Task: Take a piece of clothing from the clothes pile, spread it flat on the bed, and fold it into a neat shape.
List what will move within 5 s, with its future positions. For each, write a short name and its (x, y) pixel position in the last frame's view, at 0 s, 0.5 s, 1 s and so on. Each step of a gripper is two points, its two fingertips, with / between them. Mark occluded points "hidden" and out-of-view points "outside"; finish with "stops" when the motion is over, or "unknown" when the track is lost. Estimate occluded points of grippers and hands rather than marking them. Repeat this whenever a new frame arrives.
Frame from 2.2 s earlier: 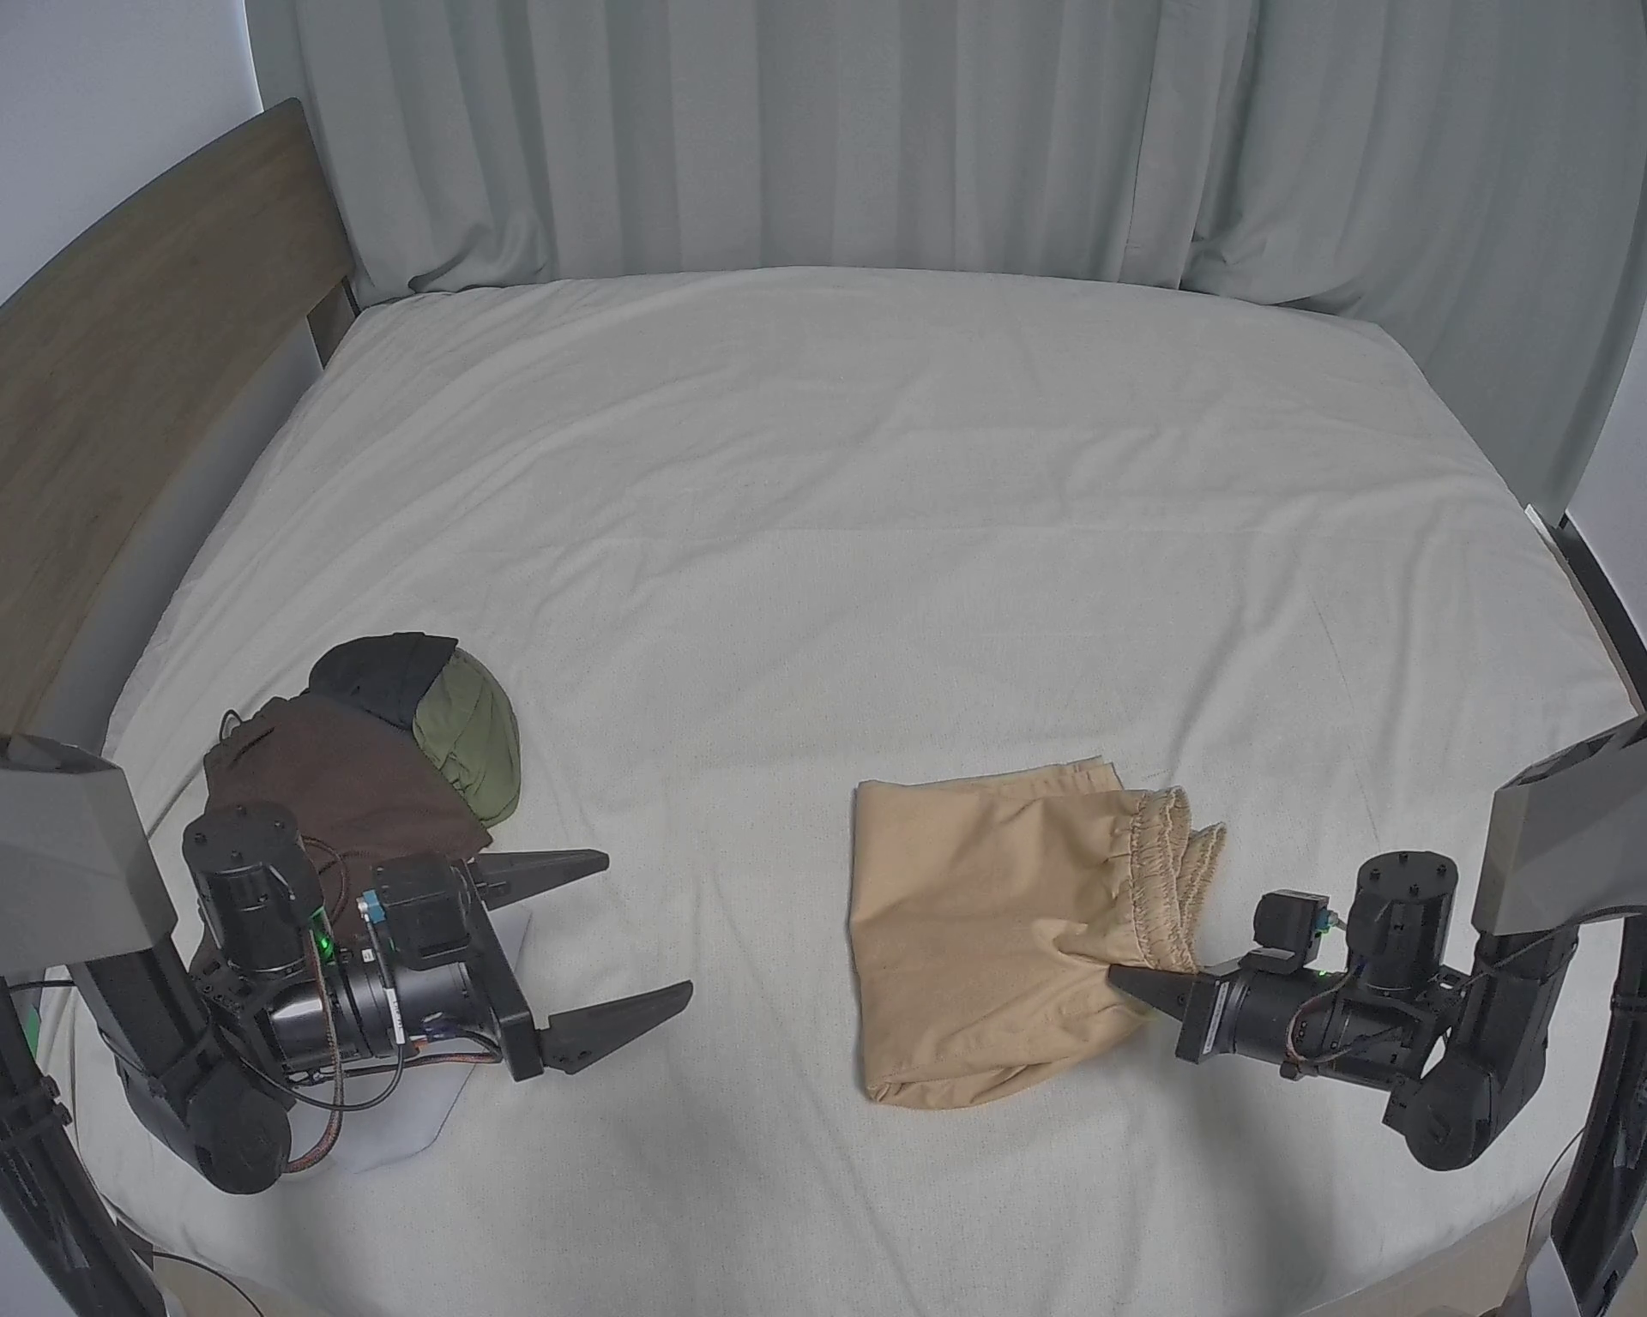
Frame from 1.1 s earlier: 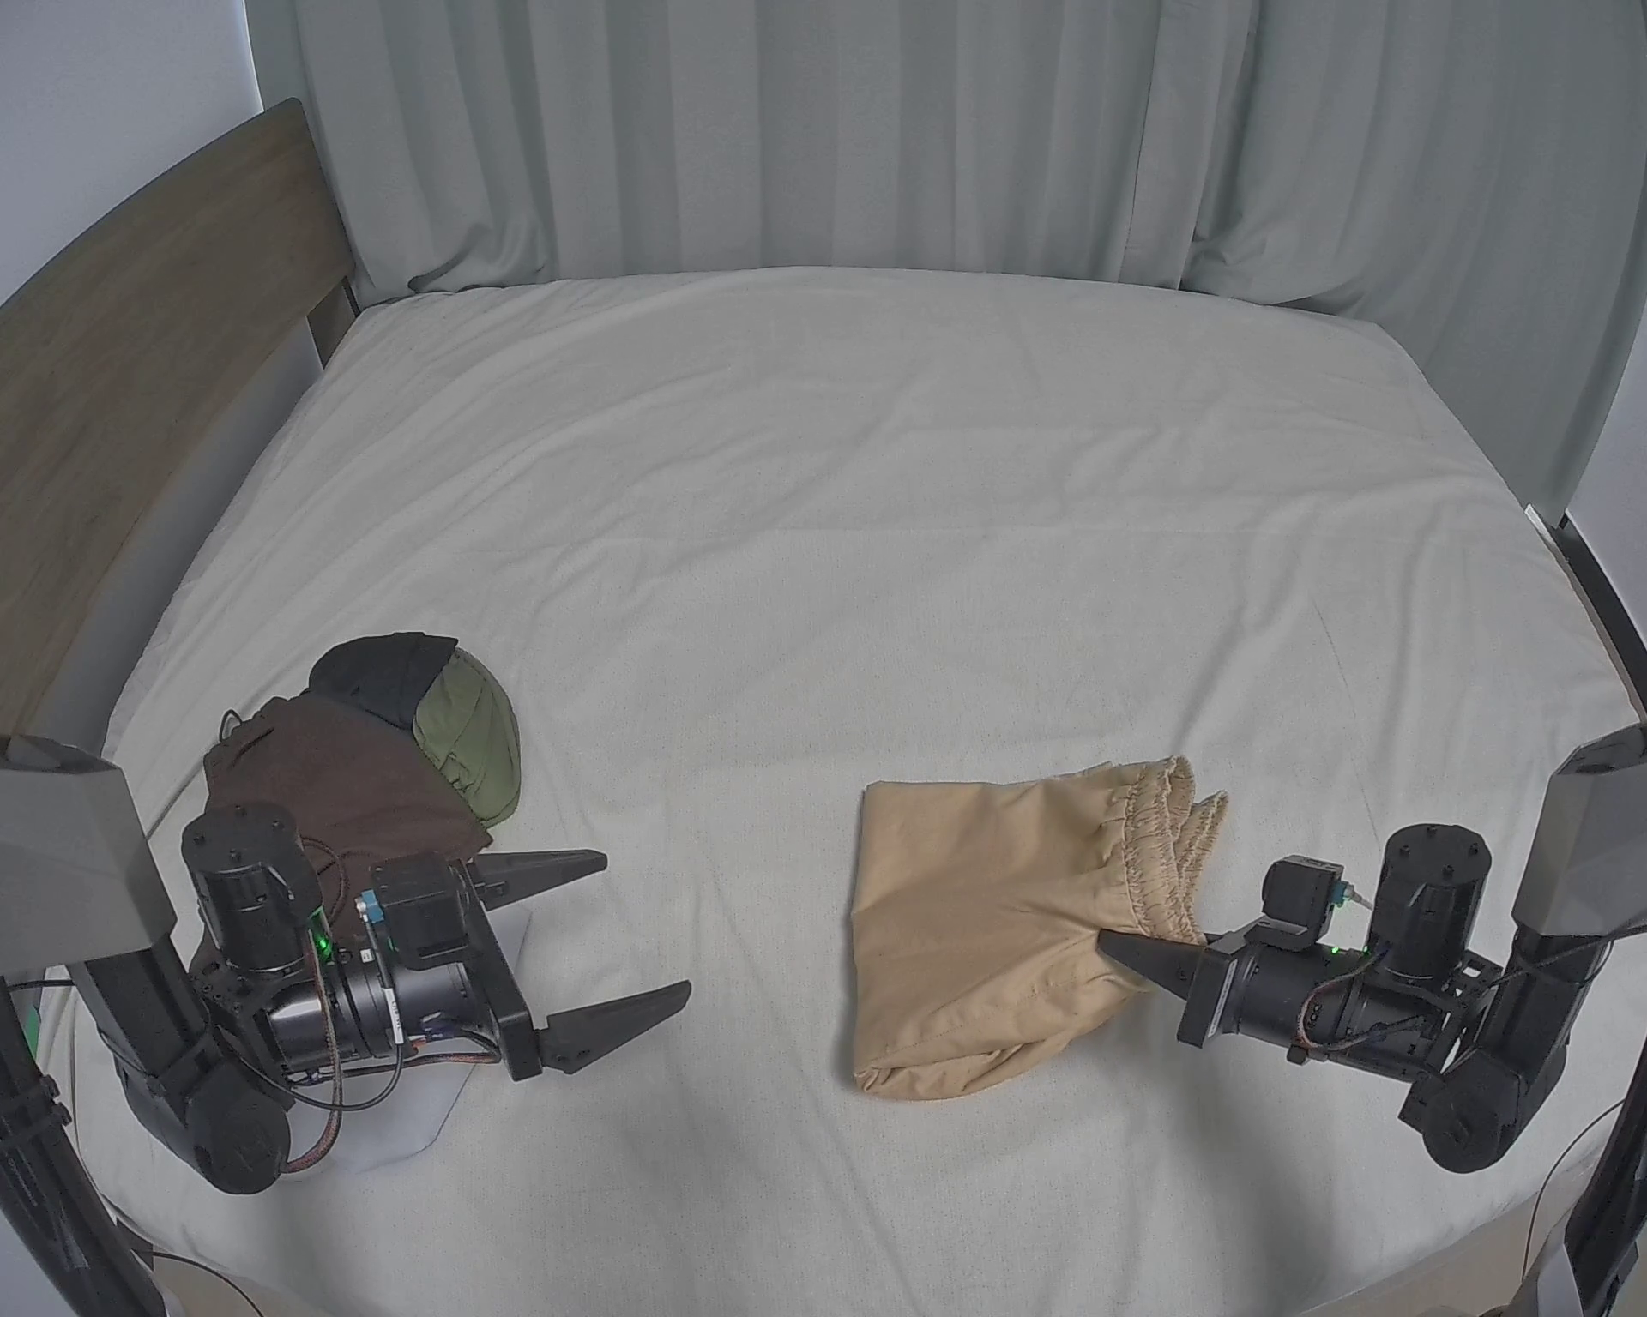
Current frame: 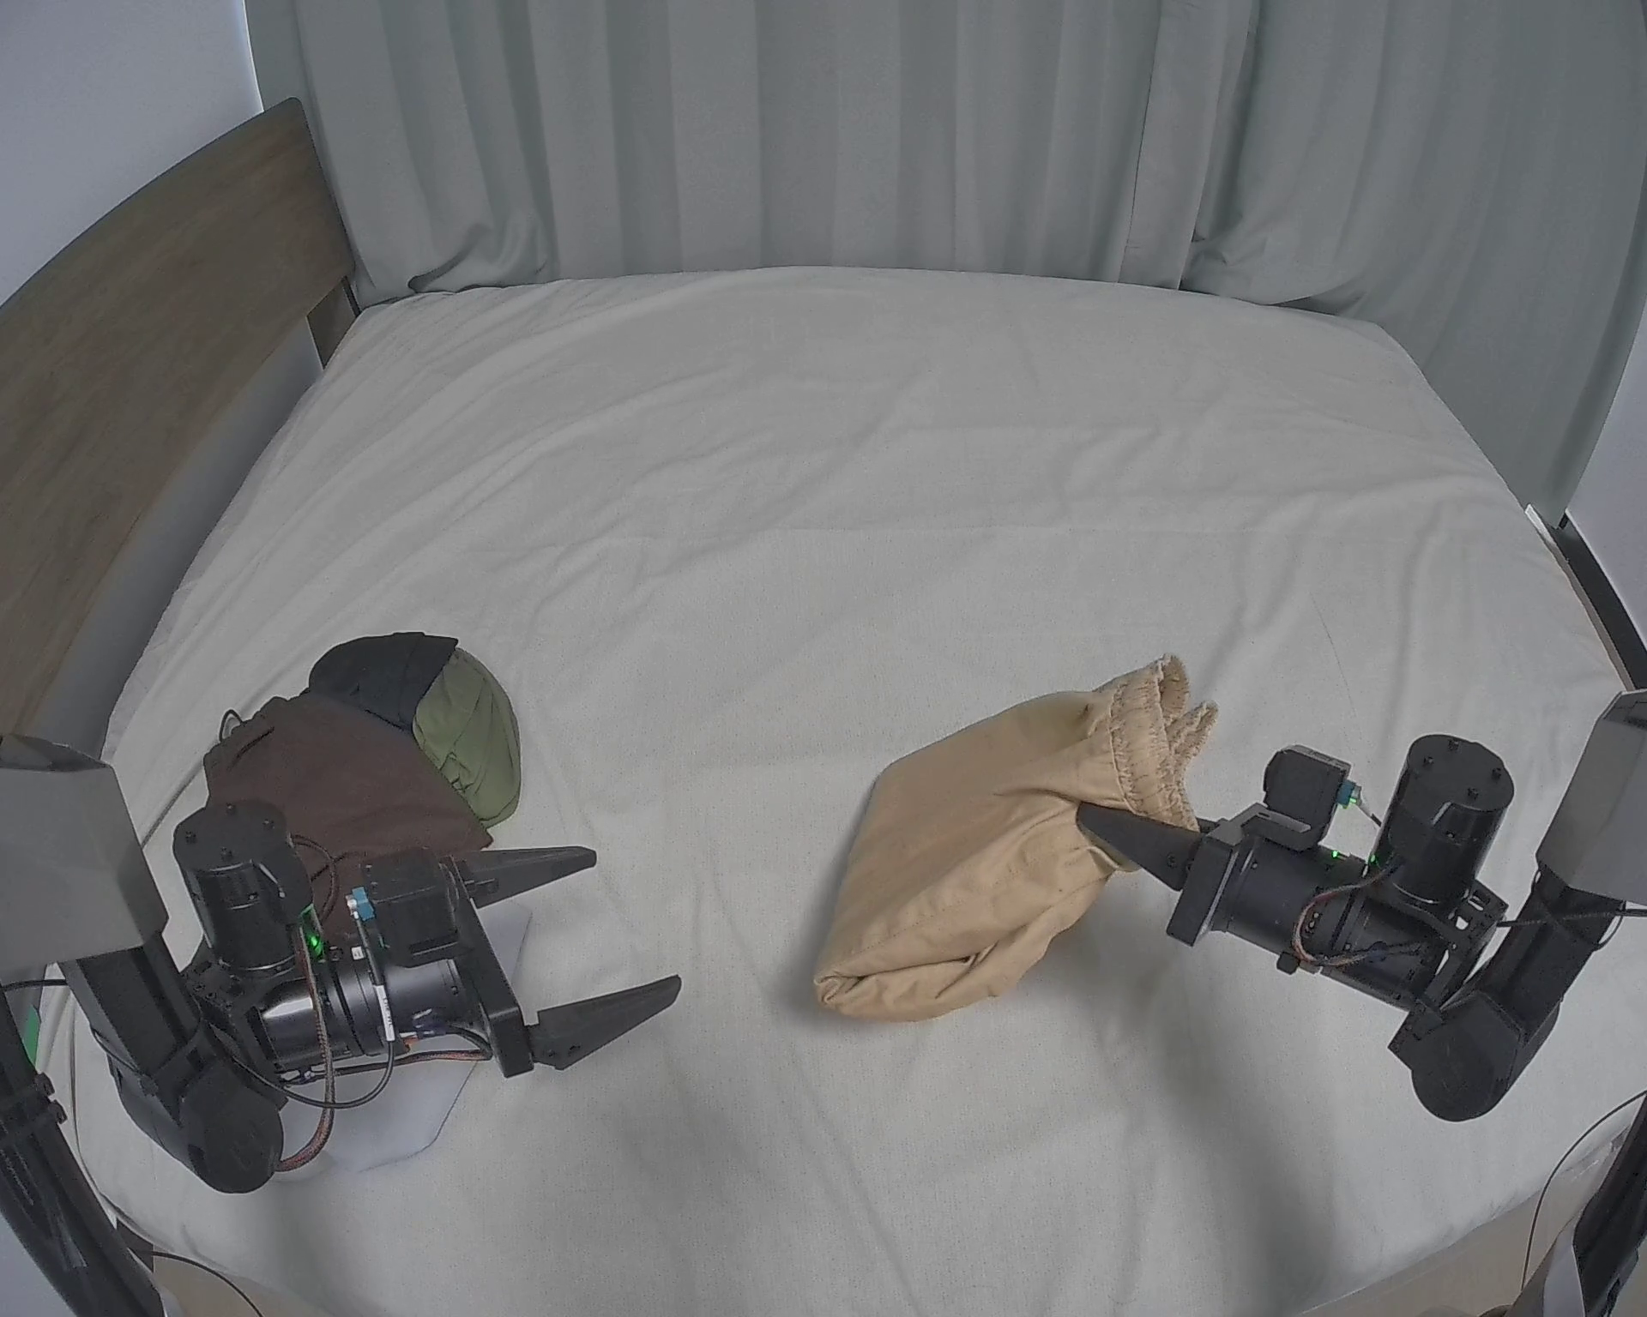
folded tan shorts: (996, 839) (983, 774) (967, 718) (948, 666) (929, 615) (915, 601) (908, 573) (902, 598) (894, 674) (900, 701) (905, 710)
robot's right gripper: (1085, 804)/(1097, 800) (1062, 721)/(1074, 717) (1035, 652)/(1047, 650) (1002, 601)/(1013, 601) (977, 543)/(989, 544) (955, 544)/(967, 545) (947, 484)/(960, 486) (935, 543)/(948, 545) (962, 692)/(974, 693) (969, 763)/(981, 763) (951, 774)/(998, 772)

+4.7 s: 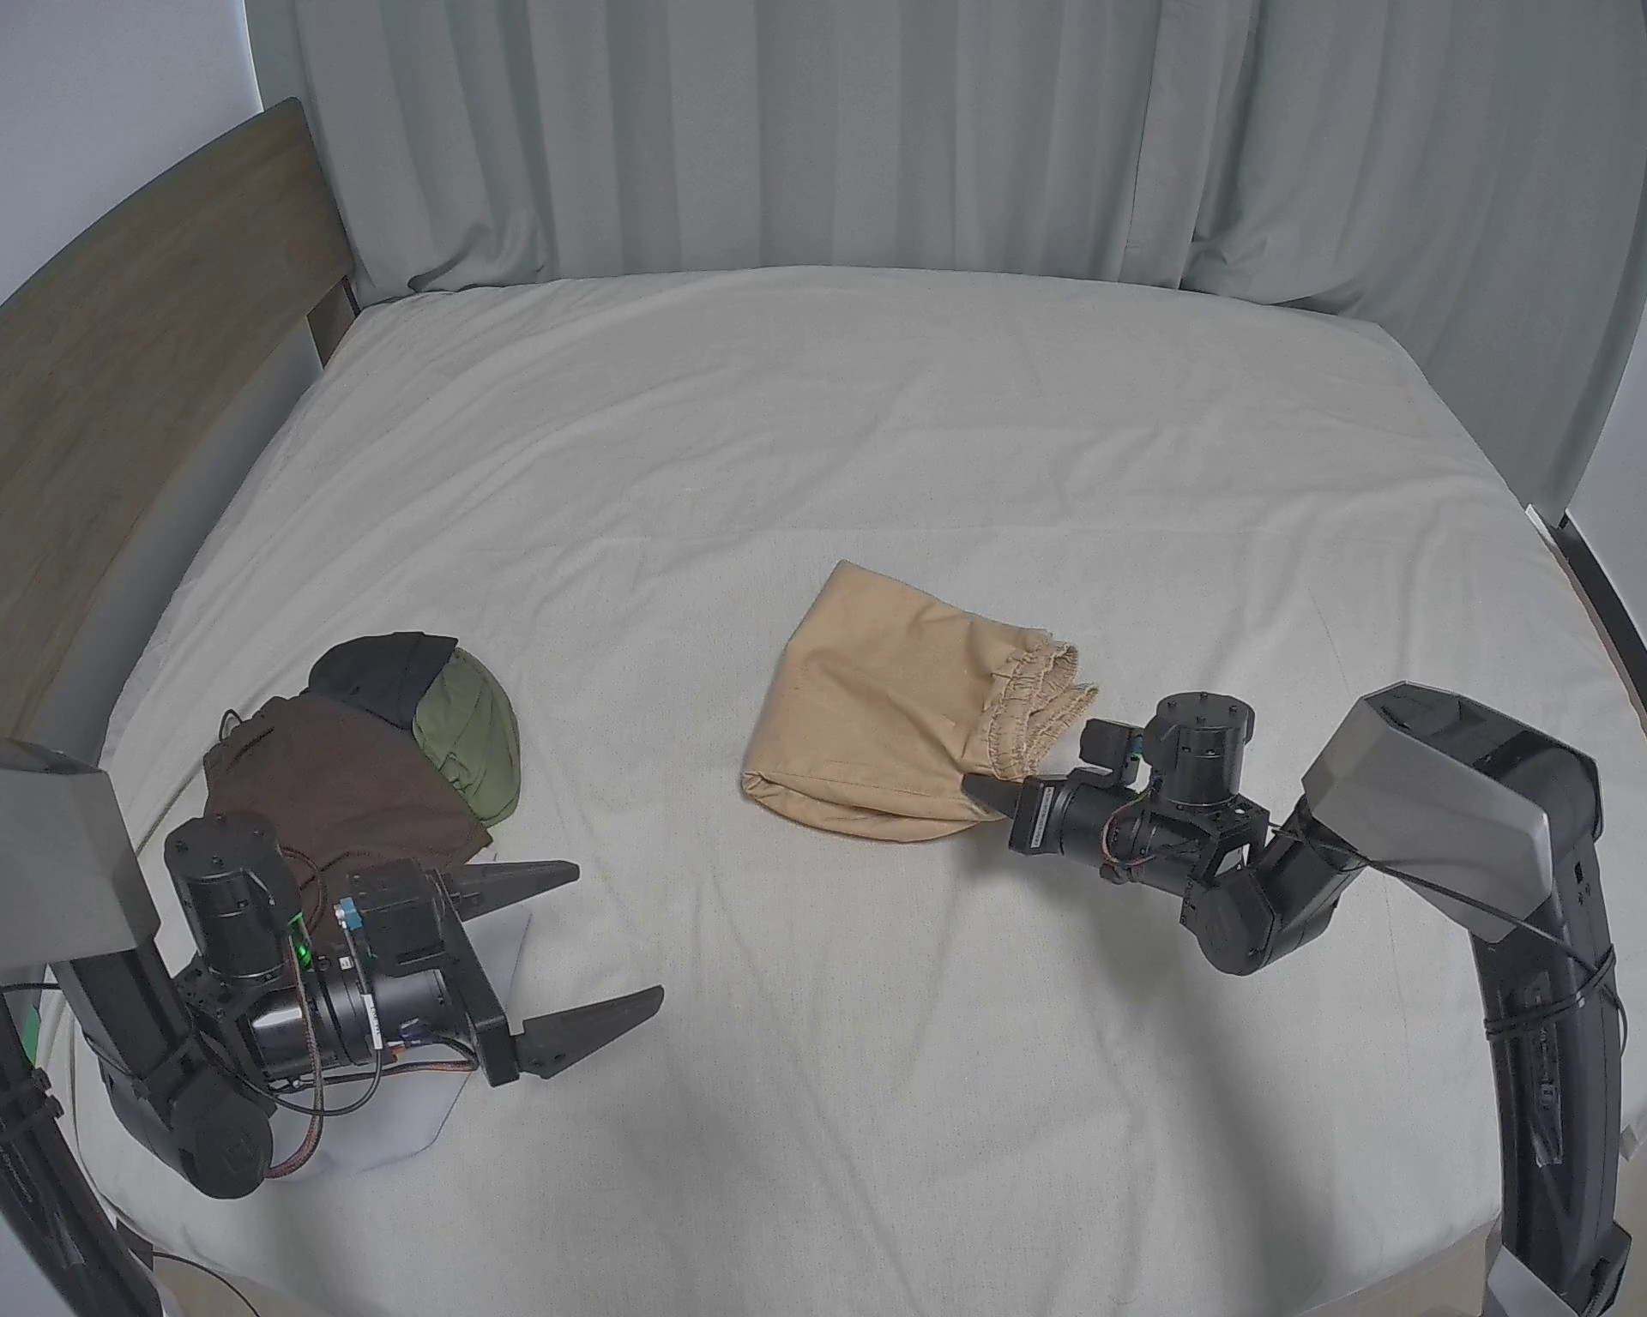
robot's left gripper: (577, 876)/(657, 996) (579, 879)/(658, 998) (581, 880)/(660, 1000) (580, 878)/(659, 998) (578, 877)/(657, 996) (578, 879)/(657, 998) (581, 871)/(661, 998) (557, 849)/(638, 1022) (408, 809)/(504, 1055) (240, 882)/(348, 1102) (150, 1076)/(274, 1278)
robot's right gripper: (969, 776)/(981, 776) (947, 790)/(1022, 788) (1032, 784)/(1106, 785) (993, 706)/(1071, 703) (945, 755)/(1023, 749) (940, 791)/(1018, 784) (965, 707)/(1049, 694) (1159, 673)/(1246, 621) (1475, 688)/(1528, 587) outside outside

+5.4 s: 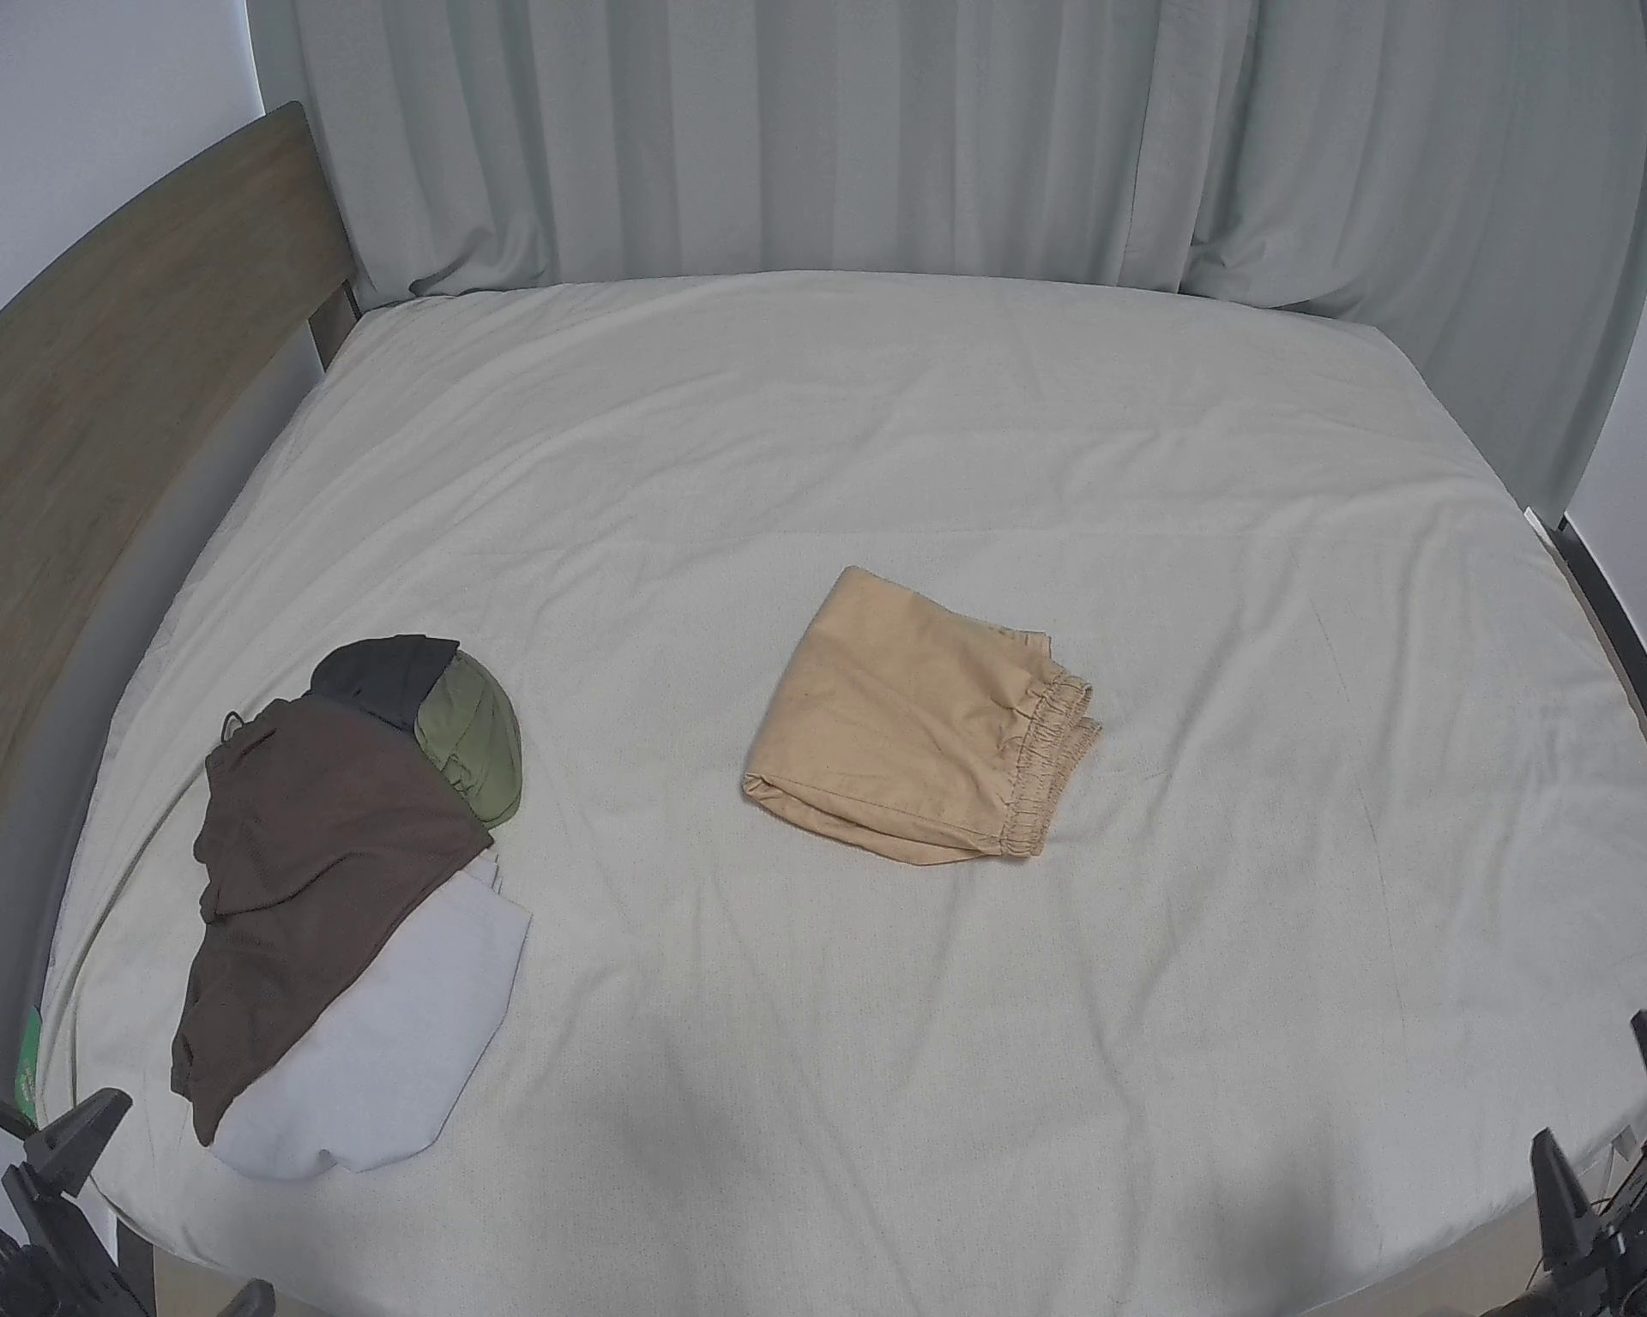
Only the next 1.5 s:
robot's left gripper: (126, 1096)/(257, 1275) (125, 1103)/(254, 1229) (74, 1086)/(200, 1177) (72, 1104)/(187, 1165)

